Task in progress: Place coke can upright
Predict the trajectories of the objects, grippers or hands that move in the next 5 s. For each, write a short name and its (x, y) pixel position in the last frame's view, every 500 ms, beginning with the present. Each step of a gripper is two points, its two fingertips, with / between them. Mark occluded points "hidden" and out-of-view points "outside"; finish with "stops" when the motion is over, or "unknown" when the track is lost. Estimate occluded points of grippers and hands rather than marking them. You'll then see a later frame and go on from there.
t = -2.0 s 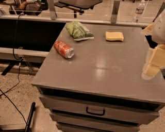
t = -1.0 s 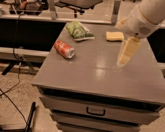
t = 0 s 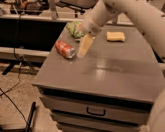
red coke can: (64, 49) (64, 49) (64, 49) (64, 49) (64, 49) (64, 49) (64, 51) (65, 49) (67, 47) (67, 42) (67, 41)
robot gripper: (80, 56)/(77, 28) (67, 55)/(67, 30) (56, 56)/(60, 31) (50, 58)/(59, 33) (46, 60)/(62, 35) (46, 59)/(63, 37) (52, 55)/(62, 43) (54, 53)/(61, 41) (54, 49)/(62, 38) (53, 44)/(61, 33) (52, 44)/(61, 32)

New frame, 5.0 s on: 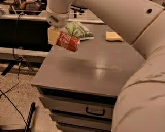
red coke can: (67, 41) (65, 46) (64, 50) (64, 52) (69, 49) (67, 48) (61, 45) (57, 42) (56, 39) (61, 36) (65, 38)
robot gripper: (52, 44)/(61, 32) (51, 46)/(58, 35) (49, 49)/(55, 39) (50, 49)/(55, 40) (55, 43)/(59, 37) (52, 43)/(56, 36) (45, 39)/(49, 33) (41, 35)/(46, 29) (40, 31)/(45, 24) (45, 26)/(51, 19) (51, 28)/(57, 21)

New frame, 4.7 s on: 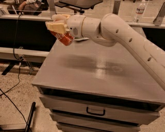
red coke can: (62, 35) (66, 40) (71, 45) (76, 47) (79, 44) (80, 44) (81, 43) (82, 43) (83, 43) (84, 43) (85, 43)
robot gripper: (47, 24)/(53, 17) (53, 29)/(59, 23) (59, 34)/(66, 29) (65, 36)/(71, 31) (68, 34)/(74, 29) (69, 34)/(75, 28) (70, 33)/(76, 28) (72, 33)/(77, 27) (73, 32)/(79, 27) (71, 36)/(85, 24) (70, 38)/(90, 23)

